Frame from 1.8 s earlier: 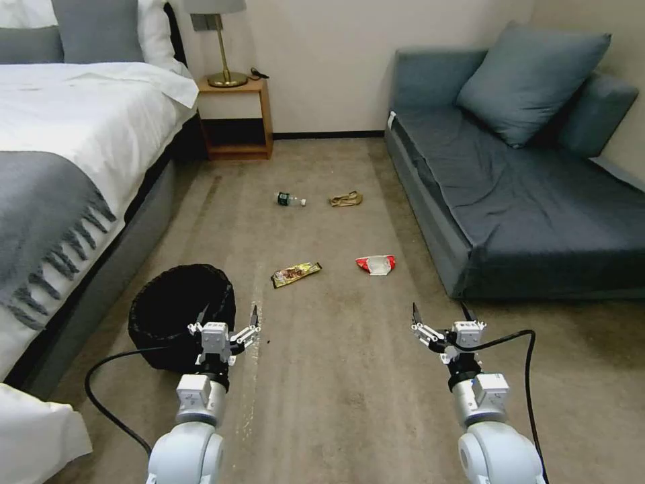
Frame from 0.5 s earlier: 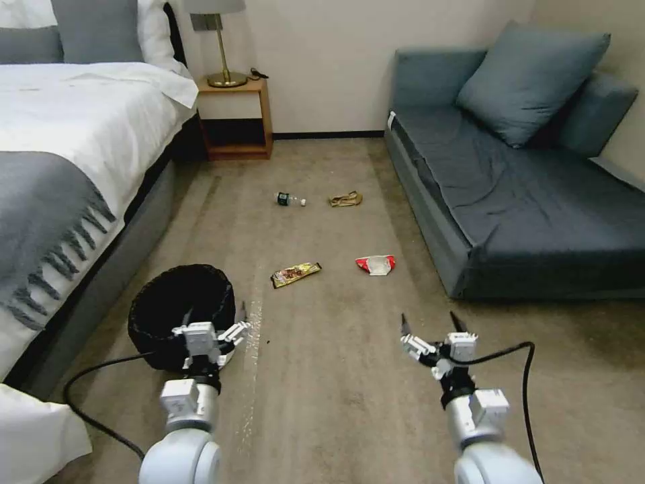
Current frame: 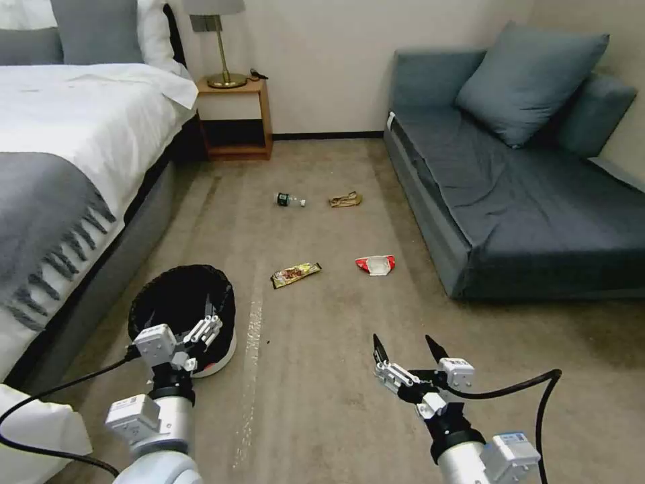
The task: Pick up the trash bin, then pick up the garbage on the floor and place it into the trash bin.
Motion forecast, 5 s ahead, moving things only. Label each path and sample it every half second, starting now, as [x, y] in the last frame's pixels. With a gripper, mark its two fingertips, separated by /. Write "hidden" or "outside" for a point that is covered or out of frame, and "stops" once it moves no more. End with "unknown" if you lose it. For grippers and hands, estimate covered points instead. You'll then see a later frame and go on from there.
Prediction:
trash bin with black liner: [182, 321] [182, 321] [182, 321] [182, 321] [182, 321] [182, 321] [182, 321] [182, 321] [183, 322] [188, 323] [198, 326]
robot's left gripper: [159, 314]/[210, 298] [160, 320]/[213, 308] [113, 317]/[166, 303] [82, 309]/[134, 296] [100, 296]/[148, 286] [105, 323]/[148, 309] [113, 317]/[154, 302] [119, 323]/[159, 309] [136, 330]/[163, 319] [150, 332]/[156, 329] [155, 328]/[156, 328]
robot's right gripper: [428, 338]/[377, 337] [426, 333]/[375, 331] [424, 331]/[374, 329] [424, 329]/[374, 327] [424, 330]/[374, 327] [421, 331]/[373, 329] [411, 336]/[363, 335] [413, 337]/[364, 337] [415, 332]/[365, 333] [418, 333]/[369, 333] [413, 335]/[364, 336]

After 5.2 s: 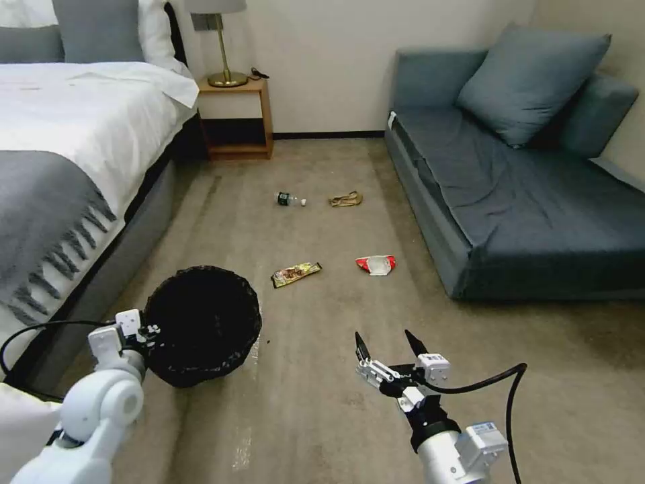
trash bin with black liner: [202, 327] [172, 338] [167, 343] [170, 342] [172, 341] [171, 342] [170, 343] [168, 342] [165, 339] stops
yellow snack wrapper: [295, 274] [295, 274] [295, 274] [295, 274] [294, 284] [294, 293] [293, 309] [291, 327] [289, 346] [286, 367] [283, 387]
red and white wrapper: [376, 265] [376, 265] [376, 265] [376, 265] [378, 273] [380, 282] [382, 297] [384, 314] [388, 331] [391, 350] [393, 368]
robot's left gripper: [154, 323]/[155, 322] [123, 334]/[125, 333] [115, 339]/[117, 339] [119, 337]/[121, 337] [121, 337]/[122, 336] [120, 339]/[122, 338] [119, 339]/[121, 338] [118, 339]/[120, 338] [115, 335]/[117, 334] stops
robot's right gripper: [407, 333]/[359, 335] [405, 330]/[357, 332] [402, 328]/[355, 331] [403, 328]/[356, 331] [402, 329]/[354, 333] [398, 331]/[351, 335] [396, 332]/[349, 337] [395, 333]/[347, 338] [394, 333]/[346, 339] [393, 334]/[345, 340] [378, 333]/[332, 346]

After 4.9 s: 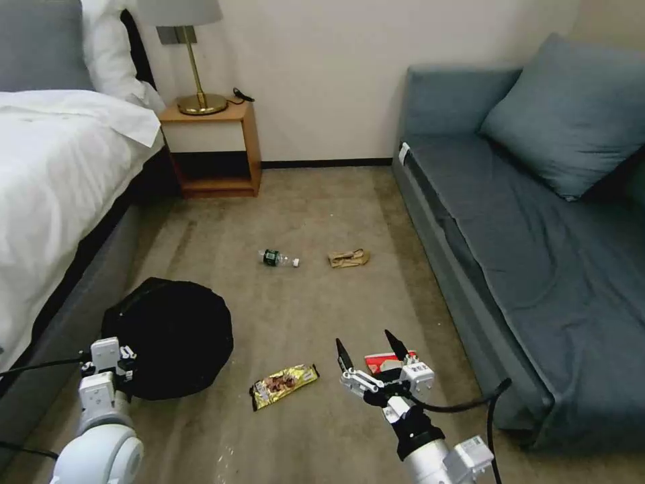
trash bin with black liner: [167, 339] [161, 332] [151, 333] [134, 335] [127, 338] [132, 339] [132, 341] [131, 341] [131, 341] [137, 342] [147, 345]
yellow snack wrapper: [283, 386] [283, 389] [283, 389] [283, 389] [283, 389] [283, 389] [283, 389] [279, 386] [274, 373] [263, 340] [224, 300]
robot's left gripper: [117, 334]/[118, 334] [108, 328]/[109, 328] [104, 333]/[105, 333] [77, 337]/[79, 337] [70, 333]/[71, 333] [75, 336]/[77, 335] [76, 339]/[77, 339] [73, 337]/[74, 337] [73, 338]/[74, 338] [78, 339]/[80, 339] [95, 344]/[96, 343]
robot's right gripper: [386, 333]/[339, 342] [377, 330]/[337, 347] [366, 303]/[338, 324] [314, 300]/[295, 327] [294, 342]/[277, 372] [288, 366]/[272, 399] [293, 362]/[279, 394] [296, 375]/[289, 392] [288, 379]/[287, 379] [282, 359]/[282, 359] [245, 294]/[245, 294]

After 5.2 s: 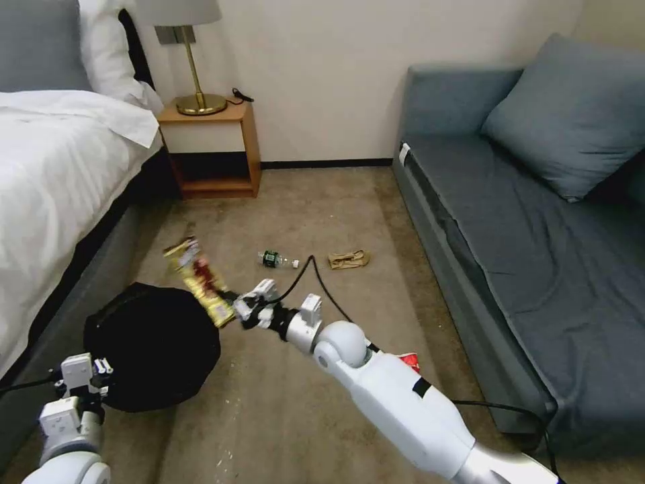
yellow snack wrapper: [201, 282] [147, 337] [153, 341] [159, 346] [161, 350] [163, 355] [165, 357] [167, 357] [169, 357] [170, 358] hidden
red and white wrapper: [393, 370] [393, 370] [393, 370] [393, 370] [393, 370] [393, 370] [392, 368] [390, 365] [390, 362] [381, 352] [331, 341]
robot's right gripper: [217, 294]/[217, 294] [171, 344]/[171, 344] [192, 331]/[187, 336] [201, 318]/[181, 345] [273, 304]/[255, 345] [349, 335]/[348, 374] [385, 345]/[385, 381] [395, 347]/[394, 374] [390, 362]/[390, 371] [387, 365]/[387, 365] [329, 323]/[329, 323]

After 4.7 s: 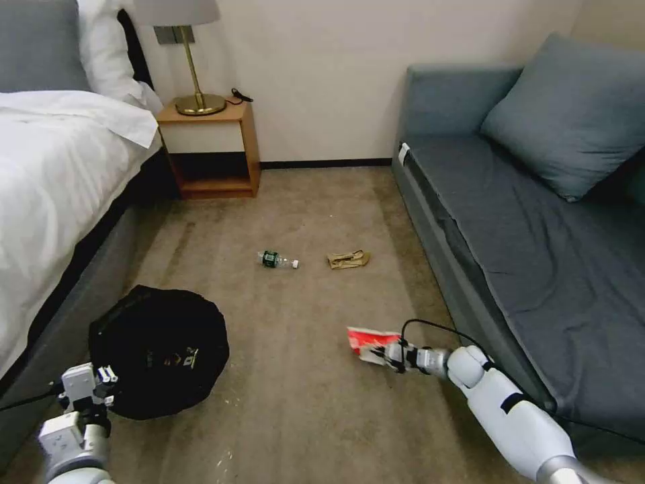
trash bin with black liner: [159, 352] [162, 348] [165, 344] [167, 342] [168, 342] [162, 344] [151, 348] [140, 351] [136, 354] [134, 358] [132, 360]
yellow snack wrapper: [170, 358] hidden hidden hidden hidden hidden hidden [153, 353] [152, 355] [150, 357] [148, 359]
red and white wrapper: [375, 346] [301, 338] [227, 331] [186, 328] [174, 349] [164, 364] [153, 365] [141, 366] [137, 368] [135, 370] [133, 372]
robot's left gripper: [102, 351]/[103, 351] [104, 350]/[105, 350] [109, 344]/[111, 344] [113, 342]/[114, 342] [115, 341]/[117, 341] [111, 342]/[113, 342] [92, 347]/[93, 347] [81, 350]/[83, 349] [79, 354]/[81, 353] [78, 357]/[79, 357] [75, 362]/[77, 361]
robot's right gripper: [375, 351]/[375, 352] [295, 320]/[295, 320] [219, 325]/[219, 326] [181, 331]/[181, 331] [175, 332]/[173, 336] [190, 314]/[172, 339] [261, 277]/[231, 303] [345, 286]/[314, 301] [356, 293]/[322, 307] [358, 296]/[325, 310] [354, 298]/[321, 312]

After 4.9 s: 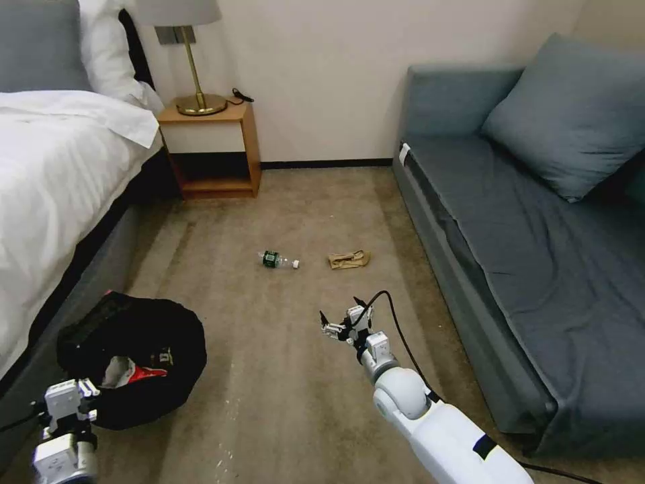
trash bin with black liner: [132, 360] [130, 359] [128, 358] [129, 359] [129, 360] [129, 361] [127, 364] [125, 366] [123, 365] [122, 366] [114, 367]
yellow snack wrapper: [148, 359] [147, 357] [146, 356] [147, 357] [147, 359] [146, 360] [145, 362] [143, 364] [142, 363] [141, 364] [134, 364]
red and white wrapper: [133, 372] [131, 370] [129, 369] [130, 370] [130, 372] [129, 373] [127, 375] [125, 377] [124, 376] [123, 377] [115, 378]
robot's left gripper: [76, 361]/[77, 361] [74, 358]/[76, 357] [71, 361]/[72, 360] [72, 360]/[74, 360] [73, 363]/[75, 362] [71, 367]/[73, 366] [72, 366]/[74, 366] [68, 368]/[69, 368] [68, 367]/[70, 367] [66, 368]/[67, 367] [60, 372]/[61, 371]
robot's right gripper: [355, 298]/[322, 311] [356, 299]/[323, 312] [353, 299]/[320, 313] [357, 302]/[323, 316] [357, 304]/[323, 318] [361, 305]/[327, 319] [359, 306]/[325, 322] [344, 316]/[312, 336] [343, 314]/[312, 334] [338, 311]/[308, 331] [309, 296]/[283, 317]

